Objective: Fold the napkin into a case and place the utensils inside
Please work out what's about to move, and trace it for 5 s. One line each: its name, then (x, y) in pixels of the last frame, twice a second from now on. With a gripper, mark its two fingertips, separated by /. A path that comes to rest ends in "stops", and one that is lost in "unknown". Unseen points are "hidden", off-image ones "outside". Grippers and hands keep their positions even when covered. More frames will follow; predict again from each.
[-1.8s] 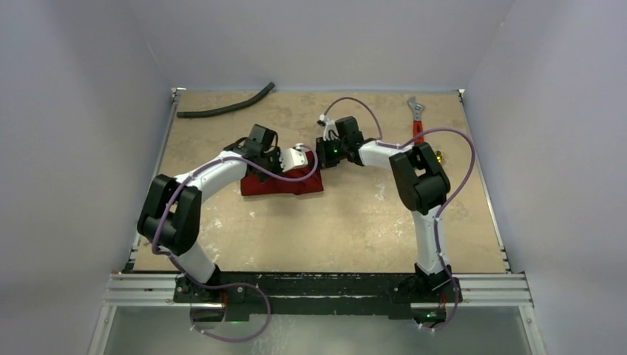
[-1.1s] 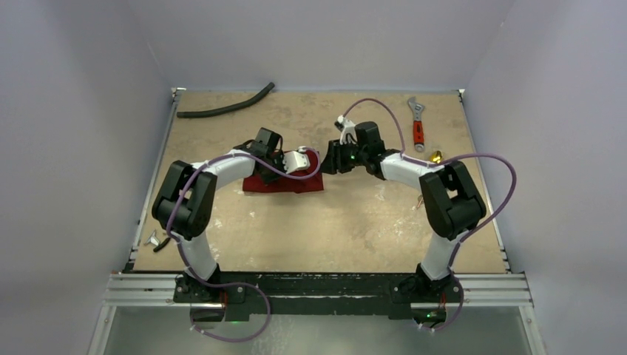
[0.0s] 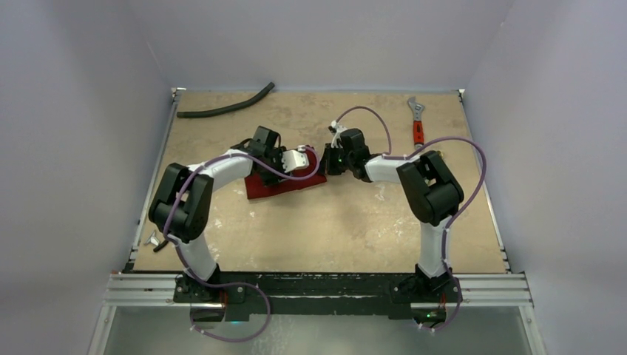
robot's left gripper: (273, 167)/(276, 181) (278, 160)/(283, 175) (277, 175)/(280, 185) (277, 174)/(280, 183) (277, 173)/(280, 182) (286, 169)/(290, 179) (262, 182)/(266, 189) (236, 179)/(240, 187) (259, 175)/(262, 183) (259, 197)/(261, 203) (256, 182)/(258, 188)
robot's right gripper: (316, 170)/(316, 170) (314, 171)/(315, 170) (310, 170)/(319, 169) (313, 166)/(313, 166) (304, 180)/(304, 180) (304, 180)/(304, 180) (304, 179)/(304, 179) (306, 178)/(306, 178) (302, 150)/(307, 150) (300, 135)/(303, 135) (317, 162)/(318, 162)

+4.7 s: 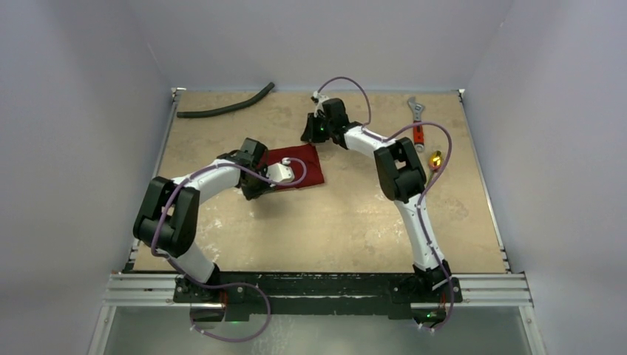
dark red napkin: (285, 169) (296, 179) (309, 191) (315, 196) (315, 196) (317, 193) (322, 187) stops
robot's left gripper: (255, 191)/(257, 196) (268, 175)/(269, 181) (287, 146)/(290, 155) (277, 170)/(281, 178) (301, 174)/(306, 181) (300, 180)/(304, 185) (322, 163)/(324, 168) (321, 160)/(325, 170) (317, 170)/(322, 181) stops
robot's right gripper: (302, 139)/(304, 139) (328, 191)/(330, 191) (331, 176)/(334, 176) (314, 176)/(321, 175) (331, 184)/(332, 184) (336, 197)/(337, 197) (329, 214)/(329, 214) (342, 198)/(343, 198) (350, 173)/(350, 173) stops

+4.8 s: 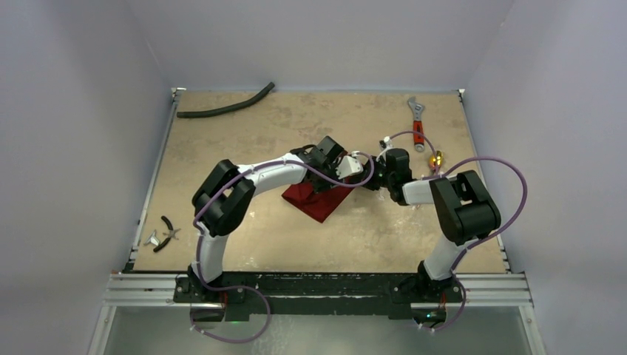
robot's left gripper: (319, 174)/(323, 186) (317, 175)/(320, 183) (321, 181)/(321, 182) (322, 189)/(323, 189) (324, 191)/(325, 192) (320, 196)/(320, 196) (320, 196)/(320, 197) (320, 197)/(320, 198) (318, 187)/(322, 204) (303, 185)/(305, 189) (314, 195)/(315, 198)
robot's right gripper: (350, 178)/(350, 178) (349, 176)/(349, 176) (348, 176)/(348, 176) (349, 176)/(349, 176) (349, 177)/(349, 177) (348, 164)/(348, 164) (322, 163)/(322, 163) (326, 166)/(326, 166) stops

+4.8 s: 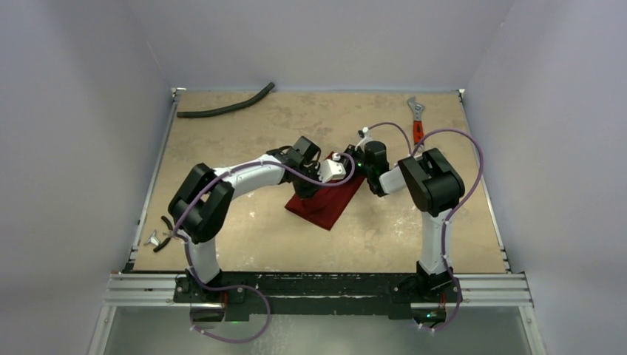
robot's left gripper: (312, 194)/(313, 196) (314, 199)/(314, 201) (314, 198)/(314, 201) (313, 198)/(313, 200) (313, 192)/(312, 196) (311, 172)/(313, 181) (296, 205)/(298, 210) (292, 205)/(292, 206) (288, 199)/(288, 200) stops
robot's right gripper: (328, 165)/(328, 165) (327, 162)/(327, 162) (326, 157)/(326, 157) (329, 155)/(329, 156) (344, 147)/(345, 148) (335, 176)/(335, 176) (337, 183)/(337, 183) (339, 188)/(340, 189) (343, 197)/(343, 197) (343, 207)/(343, 207) (346, 205)/(346, 205)

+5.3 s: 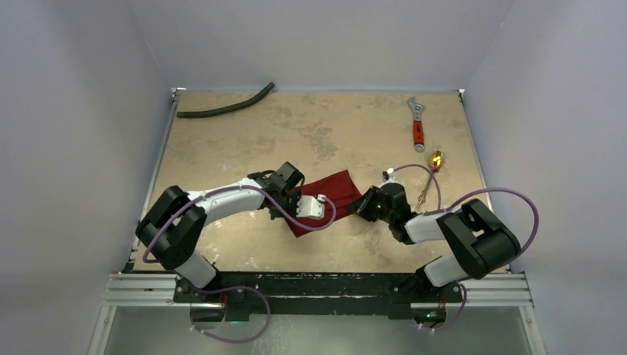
robot's left gripper: (286, 213)/(286, 214) (286, 214)/(285, 215) (281, 208)/(281, 209) (276, 201)/(274, 205) (287, 184)/(279, 205) (285, 193)/(281, 210) (273, 182)/(274, 183) (275, 193)/(280, 195) (272, 196)/(277, 197) (274, 190)/(279, 191) (277, 195)/(277, 195)
robot's right gripper: (347, 205)/(347, 205) (348, 204)/(348, 204) (324, 177)/(324, 177) (328, 188)/(328, 188) (330, 182)/(332, 182) (307, 165)/(307, 165) (299, 198)/(299, 198) (298, 205)/(298, 205) stops

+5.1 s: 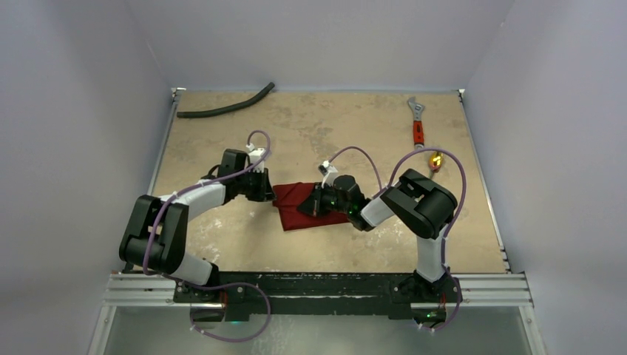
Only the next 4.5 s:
robot's left gripper: (276, 197)/(277, 197) (282, 207)/(283, 207) (278, 204)/(278, 204) (284, 206)/(285, 206) (280, 200)/(287, 206) (282, 201)/(283, 203) (283, 209)/(283, 211) (283, 209)/(283, 211) (283, 209)/(283, 212) (281, 201)/(281, 211)
robot's right gripper: (297, 208)/(297, 208) (297, 209)/(297, 209) (298, 209)/(298, 209) (283, 197)/(283, 197) (284, 202)/(284, 202) (285, 204)/(285, 204) (287, 203)/(287, 203) (321, 179)/(322, 179) (330, 190)/(330, 190) (327, 173)/(329, 173)

